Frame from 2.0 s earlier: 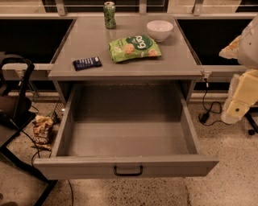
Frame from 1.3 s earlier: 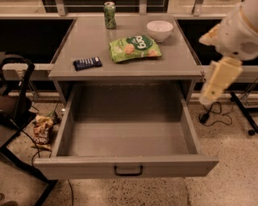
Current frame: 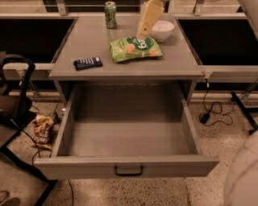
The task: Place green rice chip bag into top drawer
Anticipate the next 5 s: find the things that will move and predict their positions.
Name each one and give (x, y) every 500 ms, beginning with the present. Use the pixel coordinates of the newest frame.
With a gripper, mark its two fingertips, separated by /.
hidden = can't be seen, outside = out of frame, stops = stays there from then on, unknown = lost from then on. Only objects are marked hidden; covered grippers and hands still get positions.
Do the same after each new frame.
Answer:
green rice chip bag: (135, 48) (135, 48) (135, 48) (135, 48) (135, 48) (135, 48) (135, 48) (134, 49) (133, 49) (133, 46) (133, 40)
robot gripper: (141, 38)/(141, 0) (135, 38)/(134, 0) (133, 42)/(129, 4) (133, 47)/(125, 11) (133, 53)/(122, 17) (129, 58)/(118, 25) (126, 64)/(114, 33) (123, 63)/(114, 41) (121, 60)/(116, 45) (121, 55)/(116, 41) (123, 43)/(117, 29)

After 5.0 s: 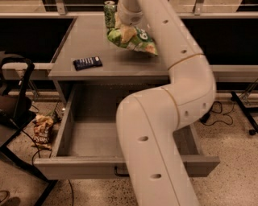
green rice chip bag: (133, 40) (150, 34) (173, 29) (197, 12) (187, 34) (158, 77) (133, 106) (132, 106) (129, 119) (124, 136) (123, 140)
robot gripper: (123, 43)/(117, 29) (141, 35)/(133, 19) (164, 28)/(158, 10) outside outside (146, 97)/(133, 76) (133, 114)/(119, 97) (132, 113)/(118, 97) (133, 116)/(115, 94) (140, 122)/(112, 82) (146, 123)/(109, 71)

